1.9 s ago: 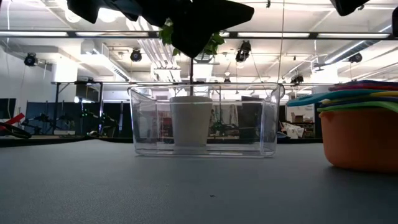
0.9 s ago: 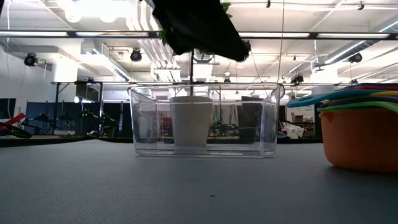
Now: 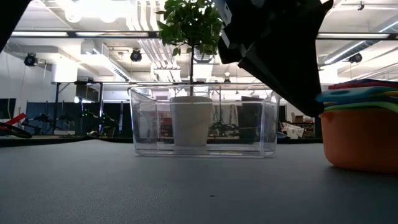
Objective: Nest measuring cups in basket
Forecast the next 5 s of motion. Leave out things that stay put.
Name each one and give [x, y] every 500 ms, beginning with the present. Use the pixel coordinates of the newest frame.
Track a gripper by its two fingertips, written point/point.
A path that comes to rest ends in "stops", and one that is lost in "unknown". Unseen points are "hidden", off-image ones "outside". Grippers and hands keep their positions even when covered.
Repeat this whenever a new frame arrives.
stack of colorful nested measuring cups: [366, 126] [366, 126] [367, 126] [367, 126] [367, 126] [367, 126] [364, 126] [357, 126] [353, 126] stops
robot's left gripper: [314, 112]/[314, 112] [317, 117]/[317, 117] [328, 116]/[328, 116] [331, 116]/[331, 116] [332, 116]/[332, 116] [358, 117]/[358, 117] [364, 117]/[364, 117] [395, 106]/[395, 106] [374, 102]/[374, 102] [329, 22]/[329, 22] outside
robot's right gripper: outside outside outside outside outside outside outside outside outside [397, 50]/[397, 51] [377, 29]/[378, 30]

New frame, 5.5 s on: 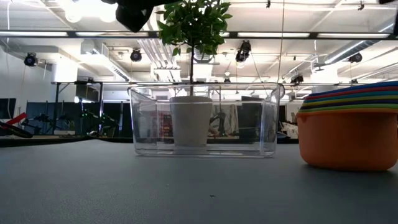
stack of colorful nested measuring cups: [353, 126] [353, 126] [353, 126] [353, 126] [353, 126] [345, 126] [335, 123] [337, 114] [334, 97] [268, 44] [207, 18]
robot's left gripper: outside outside outside [184, 5]/[184, 5] [183, 7]/[183, 7] [182, 9]/[182, 9] [182, 9]/[182, 9] [181, 3]/[181, 3] outside outside outside
robot's right gripper: [391, 3]/outside [342, 8]/[368, 39] outside/[354, 14] outside [381, 94]/outside [373, 125]/outside [396, 128]/outside outside outside [369, 47]/[363, 60] [242, 5]/[247, 13]

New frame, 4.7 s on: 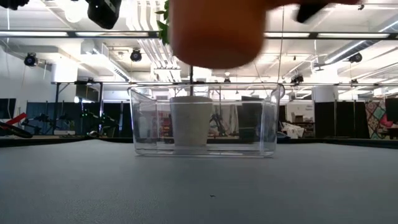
stack of colorful nested measuring cups: [233, 14] [190, 21] [197, 53] [203, 84] [197, 118] [195, 129] stops
robot's left gripper: outside outside outside outside outside outside [132, 1]/[132, 1] outside [105, 14]/[105, 14] [101, 29]/[101, 29] [106, 43]/[106, 43]
robot's right gripper: [300, 5]/[301, 21] [226, 21]/[230, 24] [221, 47]/[224, 50] [228, 85]/[230, 88] [222, 120]/[223, 121] [221, 99]/[223, 104] [247, 37]/[244, 45] [301, 10]/[299, 14] outside [325, 15]/[325, 16] [315, 48]/[314, 48]

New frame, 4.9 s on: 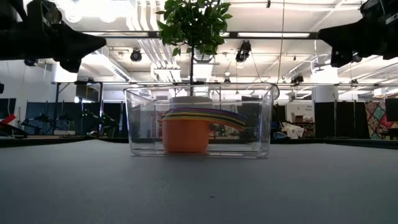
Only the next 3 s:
robot's left gripper: [105, 41]/[105, 41] [107, 48]/[107, 48] stops
robot's right gripper: [315, 47]/[315, 47] [312, 56]/[312, 56] stops

